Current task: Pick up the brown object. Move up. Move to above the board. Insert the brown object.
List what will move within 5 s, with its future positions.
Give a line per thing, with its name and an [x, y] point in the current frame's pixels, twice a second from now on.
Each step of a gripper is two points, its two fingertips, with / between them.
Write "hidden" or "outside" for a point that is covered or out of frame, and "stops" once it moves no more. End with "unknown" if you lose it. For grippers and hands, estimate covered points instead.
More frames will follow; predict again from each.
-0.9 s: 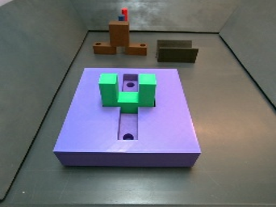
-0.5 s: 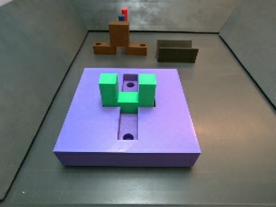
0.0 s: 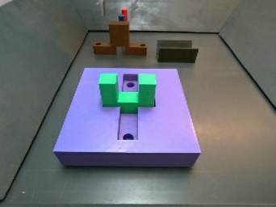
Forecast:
brown T-shaped block: [119, 40] [119, 40] [119, 40] [119, 39] [117, 39] [116, 33] [116, 27] [115, 11] hidden hidden hidden
gripper: [132, 16]/[104, 15] [131, 20]/[104, 19] [130, 30]/[104, 29] [125, 34]/[109, 33] [121, 33]/[110, 33] [122, 33]/[110, 32] [122, 33]/[111, 32] [122, 7]/[110, 6] outside outside outside

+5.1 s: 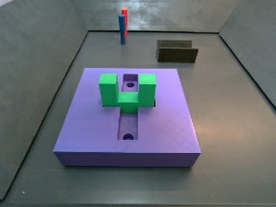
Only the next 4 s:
brown T-shaped block: hidden [129, 34] [130, 34] [130, 43] [129, 53] [129, 63] [128, 74] [128, 86] [128, 95]
gripper: outside [137, 15]/[116, 10] [134, 12]/[120, 6] [128, 16]/[124, 8] [137, 40]/[136, 30] [130, 46]/[132, 36] [123, 56]/[126, 45] [128, 68]/[130, 56] [126, 82]/[128, 70]

